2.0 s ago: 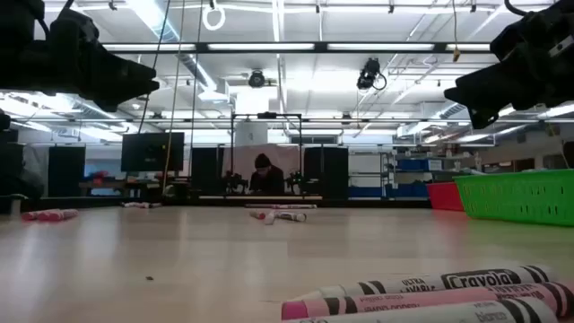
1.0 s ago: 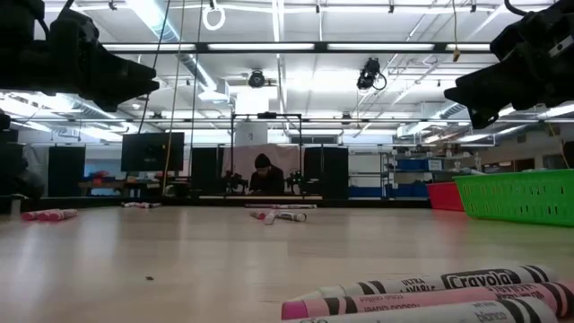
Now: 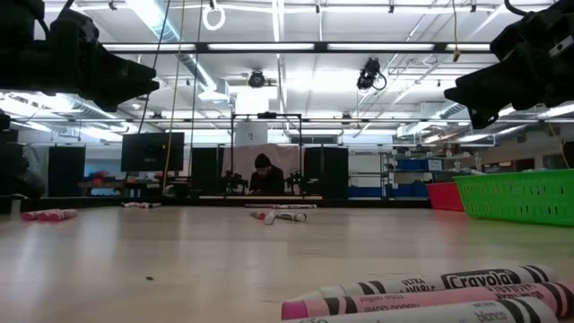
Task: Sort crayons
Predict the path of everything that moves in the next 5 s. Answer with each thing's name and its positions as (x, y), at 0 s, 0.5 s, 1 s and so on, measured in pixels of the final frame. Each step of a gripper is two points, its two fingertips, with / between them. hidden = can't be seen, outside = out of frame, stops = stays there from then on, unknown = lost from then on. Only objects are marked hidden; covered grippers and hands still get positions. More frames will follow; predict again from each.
robot's right gripper: (455, 86)/(445, 96) (455, 86)/(445, 96) (452, 9)/(444, 23) outside outside/(372, 8) (474, 6)/(478, 40) outside outside outside outside outside

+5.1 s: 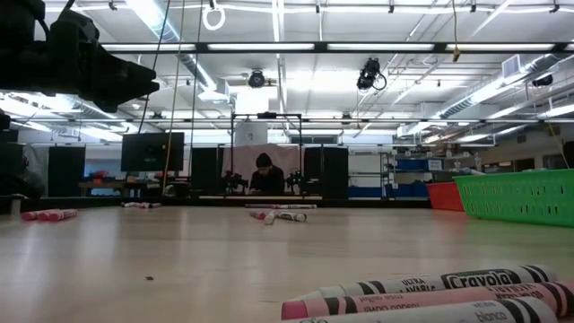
robot's right gripper: outside outside (560, 118)/(565, 118) (531, 176)/(535, 175) (511, 187)/(522, 184) (358, 37)/(362, 58) outside/(424, 34) outside/(530, 251) outside/(531, 293) outside outside

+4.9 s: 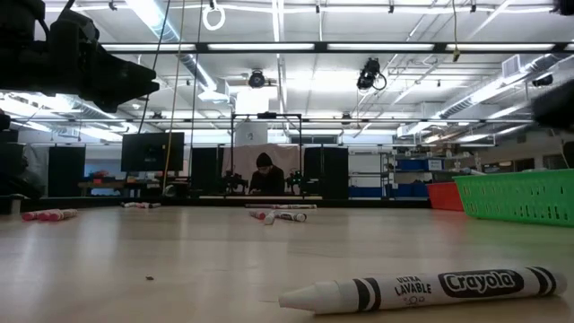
pink crayon: hidden hidden hidden (531, 146) (531, 100) hidden hidden hidden hidden hidden hidden
robot's right gripper: outside outside outside outside (546, 99)/(548, 98) outside (555, 197)/(565, 194) (343, 97)/(353, 106) (245, 119)/(259, 125) (253, 192)/(267, 192) (249, 198)/(265, 199)

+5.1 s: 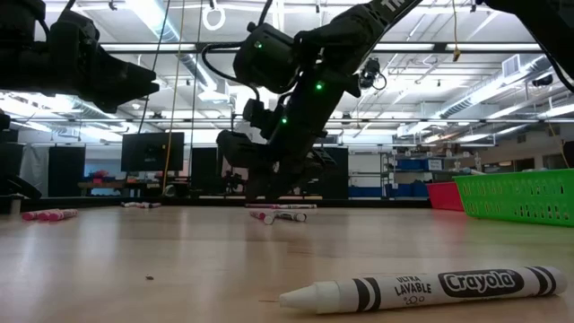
pink crayon: (257, 215) (258, 215) (261, 214) (272, 213) (292, 211) (310, 209) (323, 208) (324, 206) (324, 206) (326, 206) (337, 205)
white crayon: (270, 218) (278, 218) (299, 217) (318, 216) (340, 216) (367, 216) (391, 216) (413, 215) (433, 214) (451, 214) (452, 214)
white crayon: (291, 216) (293, 216) (302, 216) (318, 215) (337, 215) (363, 215) (382, 214) (399, 213) (410, 212) (418, 212) (425, 212)
purple crayon: (285, 215) (292, 215) (311, 215) (334, 214) (353, 214) (371, 214) hidden hidden hidden hidden hidden
robot's right gripper: (248, 198)/(266, 199) (245, 206)/(262, 205) (242, 219)/(256, 217) (249, 200)/(251, 199) (357, 123)/(358, 123) (295, 182)/(304, 183) (301, 176)/(308, 175) (316, 174)/(319, 171) (319, 200)/(317, 195) (323, 211)/(321, 208) (340, 212)/(339, 211)

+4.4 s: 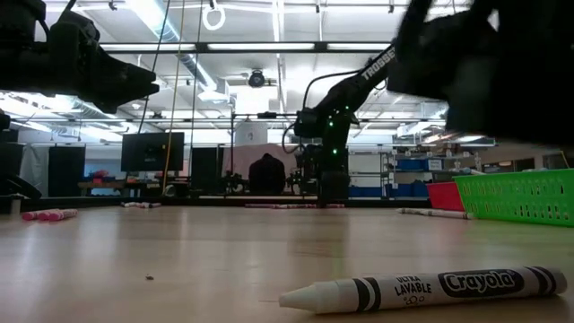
pink crayon: (324, 206) (335, 205) (346, 204) (386, 170) (434, 144) hidden hidden hidden hidden hidden hidden
white crayon: (417, 212) (423, 212) (430, 212) stops
robot's right gripper: (321, 208)/(319, 205) (335, 212)/(334, 211) (337, 211)/(336, 210) (359, 168)/(359, 168) (501, 149)/(503, 149) (514, 192)/(518, 193) (479, 158)/(492, 160) (448, 184)/(457, 181) (441, 210)/(449, 207) (441, 208)/(449, 205) (446, 216)/(454, 214)

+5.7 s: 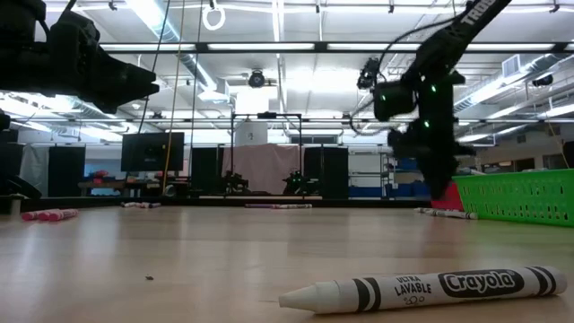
white crayon: (434, 212) (434, 212) (434, 212) (434, 212) (434, 212) (434, 212) (434, 212) (420, 212) (400, 212) stops
purple crayon: (435, 198) (450, 165) hidden hidden hidden hidden hidden hidden hidden hidden hidden
robot's right gripper: (434, 199)/(436, 199) (449, 165)/(451, 164) (451, 190)/(453, 189) (452, 203)/(455, 202) (435, 179)/(447, 177) (417, 192)/(426, 189) (424, 211)/(434, 209) (422, 214)/(425, 213) (344, 162)/(344, 162) (379, 167)/(376, 166) (400, 201)/(393, 199)

